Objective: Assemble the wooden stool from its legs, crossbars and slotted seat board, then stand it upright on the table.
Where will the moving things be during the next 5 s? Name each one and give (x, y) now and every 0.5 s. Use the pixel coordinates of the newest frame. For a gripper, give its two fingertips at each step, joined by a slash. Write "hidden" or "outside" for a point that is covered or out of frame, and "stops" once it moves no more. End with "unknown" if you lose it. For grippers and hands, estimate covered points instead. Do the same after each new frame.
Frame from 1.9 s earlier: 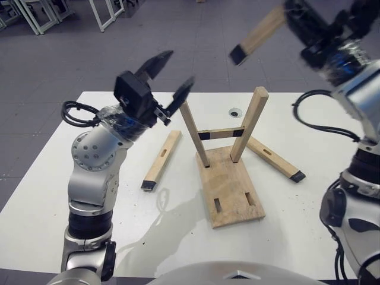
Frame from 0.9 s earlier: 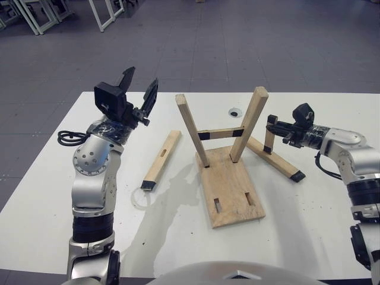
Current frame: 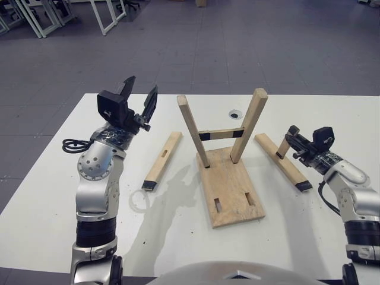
short wooden crossbar with black ends: (287, 142) (285, 141) (286, 141) (288, 141) (289, 141) (286, 142) (285, 142) (324, 77) (318, 41) (259, 19) (241, 52)
slotted wooden leg: (282, 162) (282, 162) (282, 162) (282, 162) (282, 162) (281, 162) (281, 162) (303, 102) (293, 49) (217, 51) (196, 81)
left gripper: (135, 76)/(157, 85) (134, 79)/(156, 88) (133, 81)/(155, 90) (134, 86)/(155, 95) (135, 92)/(156, 99) (135, 96)/(156, 103) (136, 99)/(156, 105) (117, 75)/(139, 73) (192, 49)/(209, 41) (219, 61)/(235, 54) (216, 91)/(230, 91)
right gripper: (285, 137)/(292, 130) (283, 135)/(294, 132) (290, 85)/(306, 82) (303, 46)/(321, 45) (311, 61)/(329, 61) (298, 149)/(320, 149) (279, 175)/(296, 173) (296, 119)/(315, 122) (293, 66)/(310, 72) (247, 104)/(261, 97) (240, 139)/(250, 127)

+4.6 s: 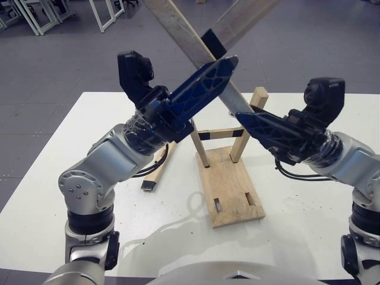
short wooden crossbar with black ends: (245, 14) (240, 61) (235, 108) (234, 149) (238, 169) (240, 173) (243, 172) (233, 159) stops
slotted wooden leg: (199, 53) (195, 88) (192, 123) (194, 156) (203, 174) (206, 176) (210, 177) (202, 167) stops
slotted wooden leg: (161, 160) (161, 161) (161, 161) (162, 161) (162, 161) (162, 162) (161, 162) (161, 162) (162, 161) (162, 161) (167, 121)
slotted seat board with two braced legs: (229, 166) (229, 166) (229, 166) (229, 166) (229, 166) (227, 163) (224, 157) (213, 148) stops
left gripper: (221, 64)/(237, 57) (214, 97)/(229, 99) (207, 131)/(220, 141) (206, 162)/(217, 177) (212, 178)/(221, 192) (214, 179)/(222, 194) (216, 177)/(224, 192) (208, 166)/(217, 180) (162, 162)/(176, 174) (150, 169)/(165, 175) (152, 141)/(168, 142)
right gripper: (236, 115)/(249, 106) (241, 145)/(251, 132) (246, 174)/(252, 159) (247, 199)/(251, 181) (244, 209)/(247, 191) (254, 213)/(259, 194) (275, 203)/(283, 187) (264, 183)/(273, 168) (259, 181)/(269, 166) (257, 178)/(267, 164) (260, 140)/(271, 132)

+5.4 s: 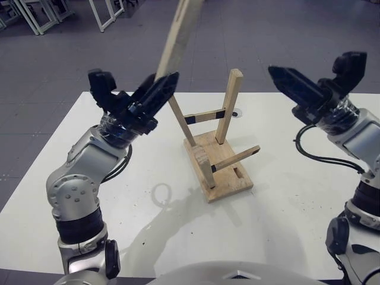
short wooden crossbar with black ends: (236, 159) (236, 159) (236, 159) (234, 159) (228, 161) (215, 162) (211, 162) (212, 153) (214, 145) (216, 138) (218, 131)
slotted wooden leg: (204, 166) (204, 166) (204, 166) (203, 165) (194, 161) (181, 154) (176, 151) (180, 142) (182, 133) (185, 124) (187, 115)
slotted wooden leg: (178, 39) (274, 64) (292, 56) (303, 60) (287, 114) (272, 153) (259, 155) (252, 153) (248, 146) (244, 139) (239, 131)
slotted seat board with two braced legs: (214, 147) (214, 147) (214, 147) (215, 146) (218, 145) (218, 146) (218, 147) (220, 141) (223, 134) (226, 128) (229, 122)
left gripper: (159, 74)/(179, 73) (211, 115)/(229, 128) (189, 103)/(201, 114) (173, 99)/(181, 108) (180, 126)/(190, 136) (185, 142)/(196, 150) (183, 142)/(195, 150) (153, 127)/(170, 134) (166, 114)/(182, 124) (191, 104)/(205, 118) (217, 93)/(228, 112)
right gripper: (268, 68)/(281, 69) (252, 68)/(225, 77) (257, 67)/(247, 70) (260, 78)/(264, 74) (255, 134)/(259, 125) (246, 174)/(248, 162) (234, 175)/(238, 163) (229, 171)/(237, 158) (227, 164)/(236, 151) (225, 156)/(235, 145) (223, 148)/(233, 138)

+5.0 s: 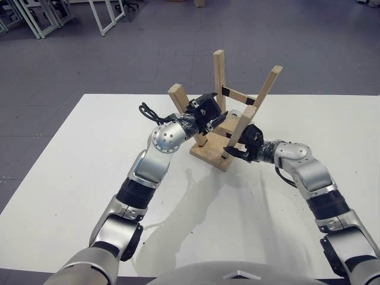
short wooden crossbar with black ends: (218, 131) (214, 128) (214, 127) (216, 125) (219, 121) (220, 121) (221, 120) (218, 120) (203, 121) (197, 117) (197, 117)
slotted wooden leg: (187, 115) (184, 113) (184, 111) (190, 109) (197, 105) (199, 104) (201, 103) (199, 103) (190, 102) stops
slotted wooden leg: (239, 131) (233, 129) (232, 128) (236, 128) (242, 126) (243, 127) (244, 127) (238, 128) (213, 132) (199, 132) (199, 132)
slotted seat board with two braced legs: (229, 122) (227, 120) (227, 119) (232, 119) (237, 117) (239, 117) (240, 117) (239, 118) (236, 123) (240, 127) (241, 127)
left gripper: (217, 93)/(228, 112) (215, 106)/(225, 119) (215, 101)/(225, 117) (202, 59)/(224, 70) (171, 6)/(213, 12) (158, 20)/(192, 30) (144, 35)/(172, 48) (148, 63)/(170, 77) (175, 111)/(185, 129) (184, 115)/(193, 133) (192, 110)/(201, 127)
right gripper: (223, 148)/(233, 138) (221, 146)/(230, 135) (221, 145)/(230, 134) (224, 145)/(233, 134) (232, 122)/(243, 113) (241, 69)/(258, 62) (250, 15)/(273, 11) (247, 107)/(263, 91) (216, 134)/(226, 109) (216, 128)/(226, 99) (266, 104)/(278, 82)

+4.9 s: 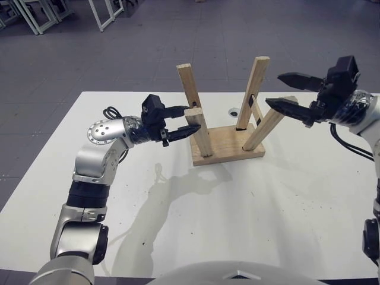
short wooden crossbar with black ends: (197, 117) (197, 117) (194, 130) (192, 145) (189, 160) (189, 161) (189, 162) (191, 152) (193, 120) (183, 97) (192, 99)
slotted wooden leg: (192, 99) (191, 100) (191, 120) (190, 144) (189, 169) (189, 170) (189, 171) (193, 164) (197, 134) (185, 89) (196, 88)
slotted wooden leg: (198, 132) (200, 132) (197, 136) (192, 141) (188, 146) (188, 146) (188, 148) (190, 137) (191, 111) (181, 117) (188, 114)
slotted seat board with two braced legs: (240, 127) (241, 128) (241, 141) (241, 158) (241, 175) (241, 175) (241, 175) (242, 163) (237, 111) (220, 81) (228, 82)
left gripper: (191, 108)/(201, 126) (196, 118)/(202, 129) (187, 115)/(192, 123) (176, 107)/(180, 115) (164, 100)/(167, 106) (165, 161)/(170, 175) (175, 192)/(179, 213) (185, 177)/(190, 188) (170, 115)/(174, 118) (167, 71)/(167, 62) (166, 71)/(166, 59)
right gripper: (265, 100)/(277, 77) (271, 120)/(279, 101) (270, 123)/(277, 109) (269, 123)/(274, 112) (267, 123)/(271, 116) (284, 169)/(283, 154) (284, 198)/(285, 173) (272, 178)/(281, 164) (288, 109)/(294, 110) (257, 60)/(259, 71) (261, 52)/(267, 72)

